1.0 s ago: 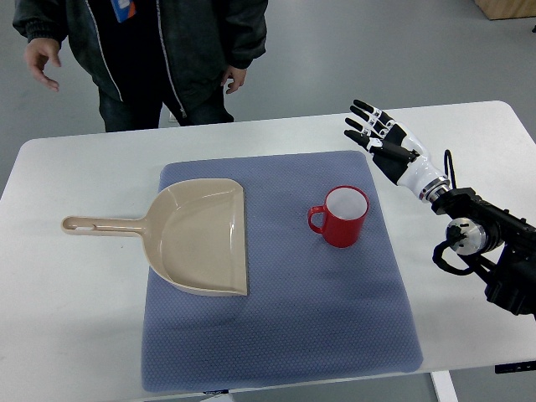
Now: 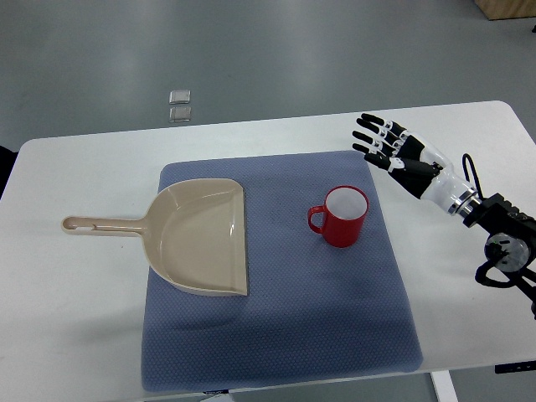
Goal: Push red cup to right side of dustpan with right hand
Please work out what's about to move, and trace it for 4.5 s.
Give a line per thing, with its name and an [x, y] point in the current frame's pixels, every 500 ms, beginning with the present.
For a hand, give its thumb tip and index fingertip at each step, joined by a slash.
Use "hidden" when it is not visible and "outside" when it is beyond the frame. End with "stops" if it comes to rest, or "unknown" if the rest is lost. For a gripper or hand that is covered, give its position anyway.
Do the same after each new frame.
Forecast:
red cup: [342, 217] [342, 217] [341, 217] [338, 218] [335, 218] [317, 223] [287, 231] [264, 238] [266, 237] [269, 238]
black and white robot hand: [365, 157]/[353, 146] [357, 192]/[347, 166] [349, 221]/[340, 183] [338, 224]/[333, 184] [327, 227]/[326, 185] [304, 233]/[305, 190] [273, 240]/[274, 198] [248, 246]/[249, 205] [270, 221]/[270, 188] [304, 189]/[302, 166]

